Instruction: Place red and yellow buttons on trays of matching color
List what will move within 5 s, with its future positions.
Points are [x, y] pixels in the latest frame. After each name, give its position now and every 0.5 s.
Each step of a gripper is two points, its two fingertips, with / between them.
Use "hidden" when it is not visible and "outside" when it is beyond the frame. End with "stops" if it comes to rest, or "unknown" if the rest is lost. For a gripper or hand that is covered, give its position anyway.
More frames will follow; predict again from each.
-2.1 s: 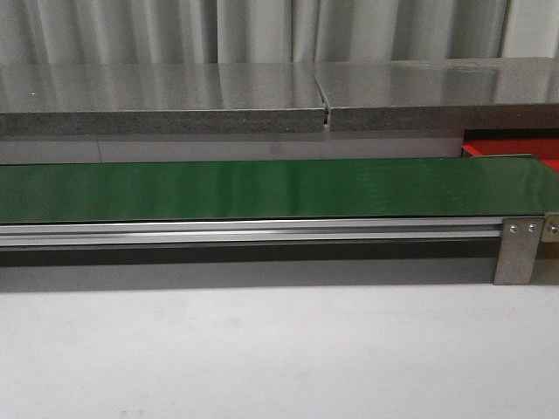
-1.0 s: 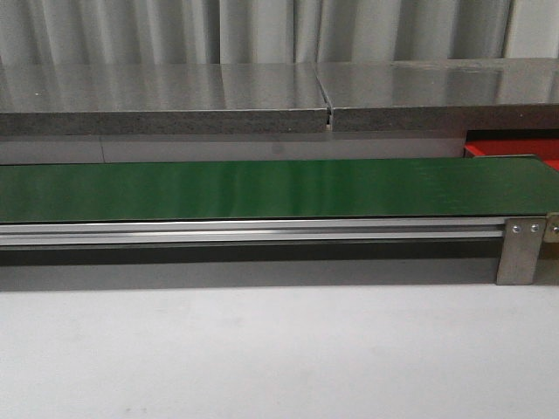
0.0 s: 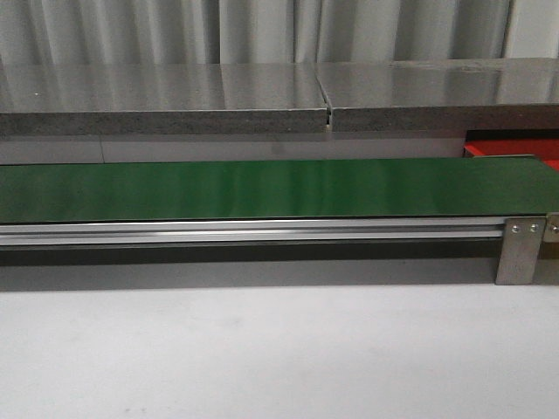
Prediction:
yellow push button: hidden hidden hidden hidden hidden [4, 168] [20, 161] [47, 160] [77, 160] [104, 159] [131, 159]

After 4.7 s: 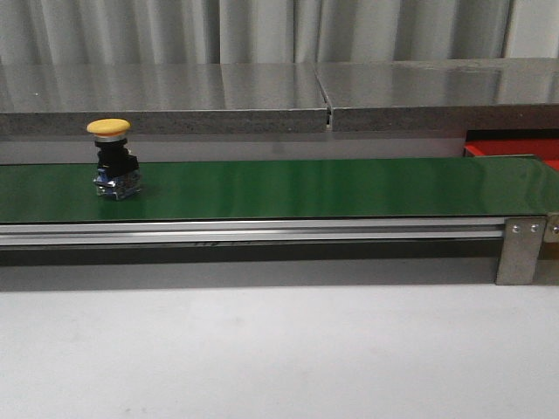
yellow push button: [114, 159] [142, 158] [172, 158] [200, 157] [228, 157] [256, 156] [284, 156] [312, 155] [342, 155] [367, 151] [388, 143]
red push button: hidden hidden hidden hidden hidden hidden [4, 162] [16, 151] [41, 150] [68, 149] [94, 149]
robot's right gripper: outside outside outside outside outside outside outside outside outside [429, 97]/[480, 87] [387, 149]/[417, 142]

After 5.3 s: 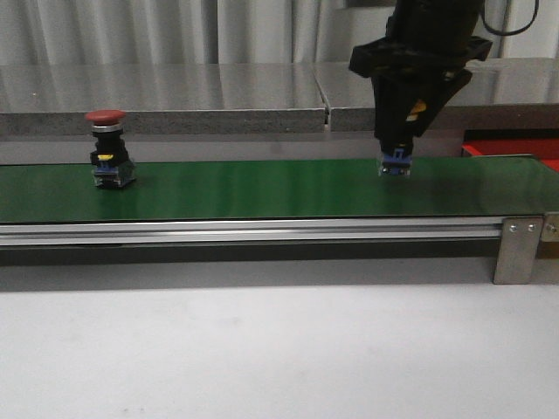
yellow push button: [400, 138] [543, 113] hidden hidden hidden hidden hidden hidden hidden hidden hidden
red push button: [110, 148] [137, 148] [164, 148] [191, 148] [218, 148] [246, 147] [274, 147] [303, 146] [321, 142] [363, 141] [444, 141]
robot's right gripper: [393, 135]/[418, 130] [534, 101]/outside outside outside outside [544, 81]/outside [410, 97]/[460, 94] [326, 121]/[370, 115] [321, 132]/[347, 127] [330, 106]/[355, 104] [457, 54]/[485, 54]

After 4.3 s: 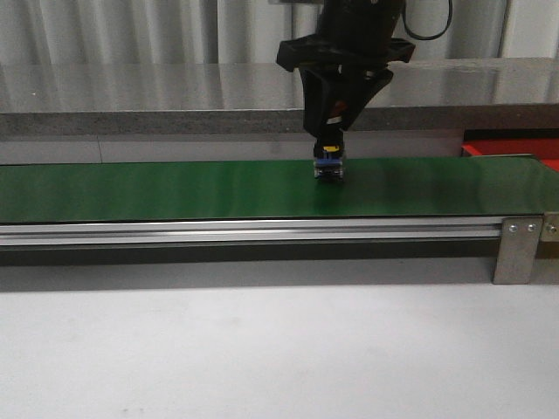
red push button: [331, 141] [412, 141] [492, 141] [553, 148] [543, 161] stops
robot's right gripper: [321, 127]/[346, 124] [390, 68]/[416, 68] [552, 63]/outside [551, 145]/outside [527, 146]/outside outside outside outside outside outside outside

